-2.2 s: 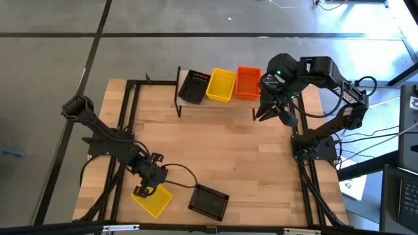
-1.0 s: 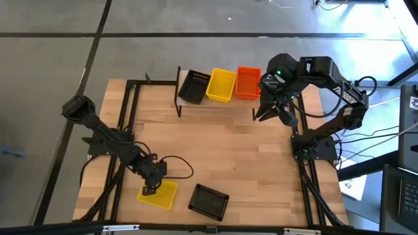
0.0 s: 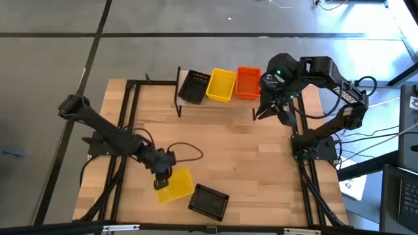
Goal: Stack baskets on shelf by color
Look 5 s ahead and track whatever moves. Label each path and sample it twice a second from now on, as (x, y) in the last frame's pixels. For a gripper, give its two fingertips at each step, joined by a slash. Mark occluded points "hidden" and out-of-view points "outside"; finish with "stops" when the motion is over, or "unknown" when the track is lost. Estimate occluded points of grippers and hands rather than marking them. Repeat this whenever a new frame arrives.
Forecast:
yellow plastic basket: (174, 185) (191, 126) (207, 83) (218, 75) (220, 77) (221, 79) (222, 81) stops
robot's left gripper: (170, 178)/(170, 178) (180, 135)/(180, 135) (199, 80)/(199, 80) (210, 79)/(210, 79) (210, 78)/(210, 78) (209, 76)/(210, 77) (214, 74)/(216, 74) (215, 72)/(217, 73) (215, 65)/(217, 67) (212, 66)/(214, 68) (212, 66)/(213, 67)
robot's right gripper: (258, 119)/(257, 116) (256, 111)/(254, 107) (255, 106)/(255, 102) (258, 85)/(259, 82) (258, 85)/(259, 81) (258, 85)/(259, 81) (257, 84)/(258, 81) (257, 84)/(258, 81) (245, 90)/(245, 86) (223, 82)/(223, 78) (222, 86)/(222, 83)

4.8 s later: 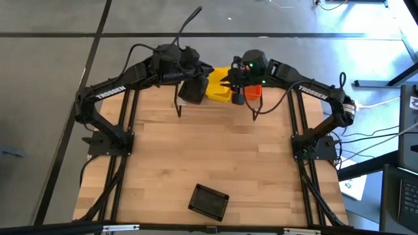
robot's left gripper: (212, 66)/(214, 68) (212, 66)/(213, 68) (206, 76)/(208, 78) (191, 127)/(190, 129) (187, 151)/(186, 153) (191, 168)/(189, 171) (201, 184)/(199, 187) (202, 183)/(201, 186) (202, 183)/(201, 186) (206, 188)/(206, 190) (207, 187)/(206, 189)
robot's right gripper: (220, 84)/(220, 81) (224, 87)/(224, 84) (230, 95)/(230, 92) (240, 123)/(239, 121) (253, 135)/(251, 132) (264, 139)/(262, 136) (267, 144)/(265, 141) stops

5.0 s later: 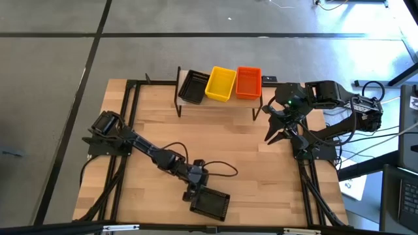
black plastic basket: (210, 203) (209, 198) (207, 199) (215, 178) (210, 119) (195, 82) (190, 77) (193, 81) (194, 86) stops
robot's left gripper: (207, 187)/(206, 189) (204, 186)/(204, 188) (205, 188)/(205, 189) (209, 176)/(209, 176) (202, 118)/(202, 118) (186, 79)/(186, 79) (182, 80)/(182, 80) (184, 83)/(184, 83) (183, 83)/(185, 83) (180, 74)/(183, 75) (178, 82)/(178, 82)
robot's right gripper: (268, 144)/(265, 141) (268, 144)/(265, 141) (268, 145)/(265, 142) (266, 141)/(263, 137) (261, 124)/(260, 120) (251, 111)/(250, 107) (249, 103)/(249, 99) (249, 98)/(250, 95) (249, 98)/(250, 95) (255, 94)/(255, 91) (271, 86)/(271, 86)

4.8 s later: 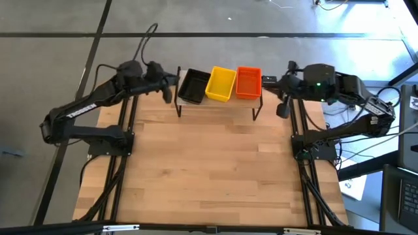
robot's left gripper: (179, 76)/(180, 77) (166, 90)/(166, 90) (157, 101)/(157, 101) (143, 102)/(143, 102) (142, 103)/(142, 103) (156, 107)/(156, 107) (163, 112)/(163, 112) (164, 120)/(164, 120) stops
robot's right gripper: (262, 90)/(262, 88) (285, 92)/(285, 92) (291, 103)/(291, 103) (301, 108)/(301, 108) (302, 110)/(302, 110) (287, 115)/(287, 115) (275, 120)/(275, 120) (265, 131)/(265, 131) (262, 132)/(262, 132) stops

